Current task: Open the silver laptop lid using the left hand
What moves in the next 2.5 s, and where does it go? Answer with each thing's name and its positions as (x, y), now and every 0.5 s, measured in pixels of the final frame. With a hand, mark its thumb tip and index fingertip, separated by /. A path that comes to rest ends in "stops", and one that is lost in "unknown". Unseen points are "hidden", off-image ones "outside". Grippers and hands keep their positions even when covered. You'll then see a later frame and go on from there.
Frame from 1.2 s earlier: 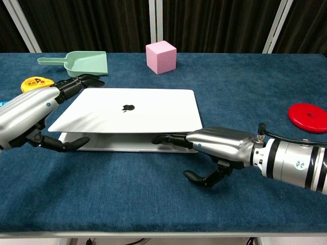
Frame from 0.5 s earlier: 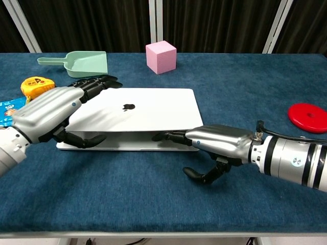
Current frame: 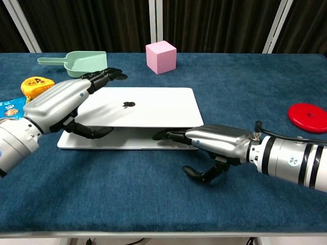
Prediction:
silver laptop: (130, 118) (132, 112) (132, 96) (133, 80) (133, 74) (134, 73)
left robot hand: (113, 129)/(127, 77) (116, 95)/(129, 40) (120, 57)/(131, 9) (125, 31)/(133, 0) (120, 17)/(124, 0) (113, 11)/(112, 0)
right robot hand: (183, 168)/(153, 138) (183, 166)/(153, 136) (183, 163)/(154, 133) (182, 160)/(155, 130) (183, 158)/(155, 129) (187, 152)/(158, 120)

